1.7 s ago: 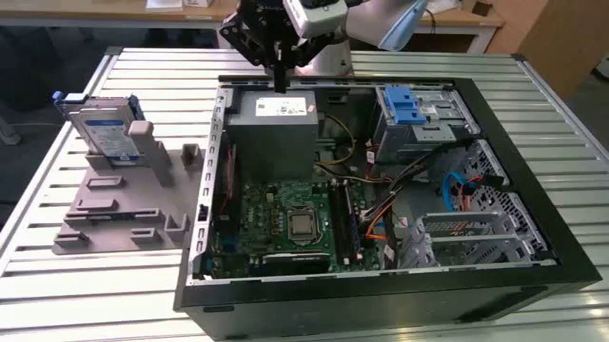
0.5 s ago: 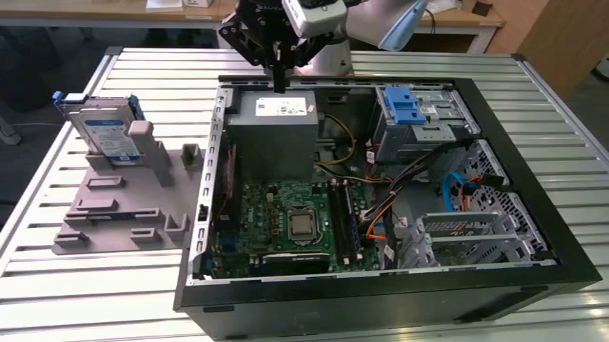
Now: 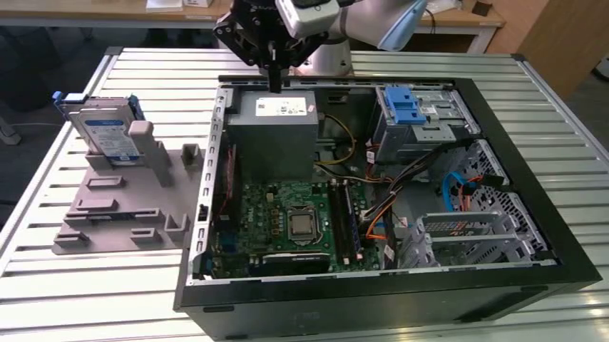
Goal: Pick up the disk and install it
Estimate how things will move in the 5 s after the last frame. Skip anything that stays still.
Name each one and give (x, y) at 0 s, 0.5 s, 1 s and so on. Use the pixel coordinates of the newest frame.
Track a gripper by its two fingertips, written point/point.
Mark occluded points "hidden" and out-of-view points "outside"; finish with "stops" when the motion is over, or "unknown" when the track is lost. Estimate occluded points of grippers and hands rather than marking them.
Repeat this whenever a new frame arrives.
gripper: (280, 92)/(279, 92) (275, 92)/(275, 92) (272, 92)/(272, 92) (270, 92)/(270, 92) (269, 92)/(268, 92) (268, 92)/(267, 92) (266, 92)/(266, 92) (265, 92)/(265, 92) stops

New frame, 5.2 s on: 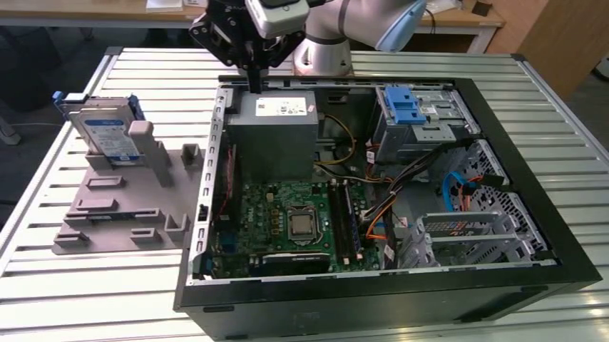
gripper: (261, 92)/(260, 92) (259, 92)/(258, 92) (257, 92)/(257, 92) (255, 93)/(255, 93) (254, 93)/(253, 93) (252, 93)/(252, 93) (251, 93)/(250, 93) (249, 93)/(249, 93) stops

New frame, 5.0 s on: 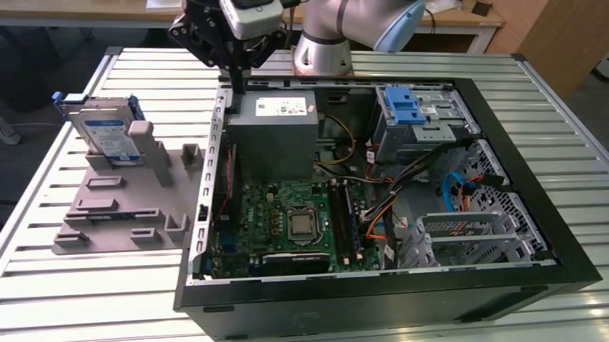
gripper: (245, 93)/(244, 93) (243, 93)/(243, 93) (242, 93)/(241, 93) (240, 93)/(240, 93) (239, 93)/(238, 93) (237, 94)/(236, 94) (235, 94)/(235, 94) (234, 94)/(233, 94) stops

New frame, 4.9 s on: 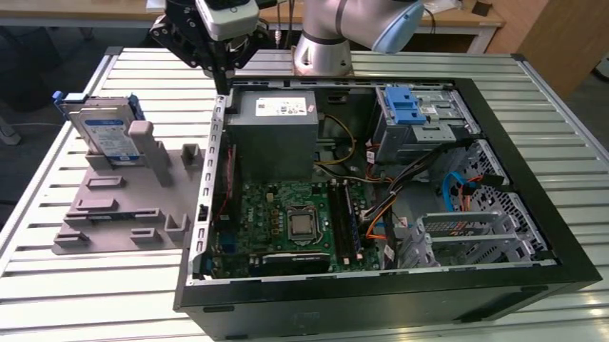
gripper: (230, 94)/(229, 94) (228, 94)/(228, 94) (227, 94)/(226, 94) (224, 94)/(224, 94) (218, 94)/(218, 94) (213, 95)/(213, 95) (209, 95)/(209, 95) (206, 95)/(206, 95) (203, 95)/(202, 95) (200, 95)/(199, 95) (197, 95)/(197, 95)

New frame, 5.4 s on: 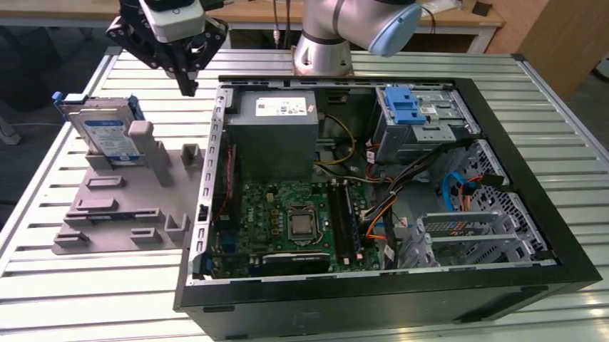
gripper: (195, 96)/(195, 96) (193, 96)/(192, 96) (190, 96)/(190, 96) (188, 96)/(187, 96) (185, 96)/(184, 96) (183, 96)/(182, 96) (180, 96)/(180, 96) (178, 96)/(177, 96) (175, 97)/(174, 97) (168, 96)/(167, 96) (161, 96)/(160, 96)

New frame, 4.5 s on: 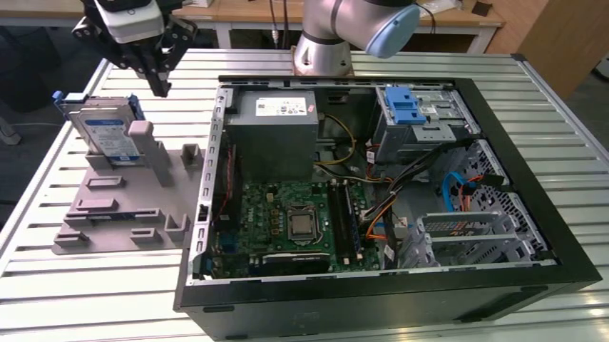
gripper: (168, 96)/(167, 96) (161, 96)/(160, 96) (154, 96)/(154, 96) (149, 96)/(149, 96) (145, 96)/(145, 96) (142, 96)/(141, 96) (139, 97)/(138, 97) (136, 97)/(135, 97) (133, 97)/(133, 97) (131, 97)/(130, 97) (128, 97)/(127, 97)

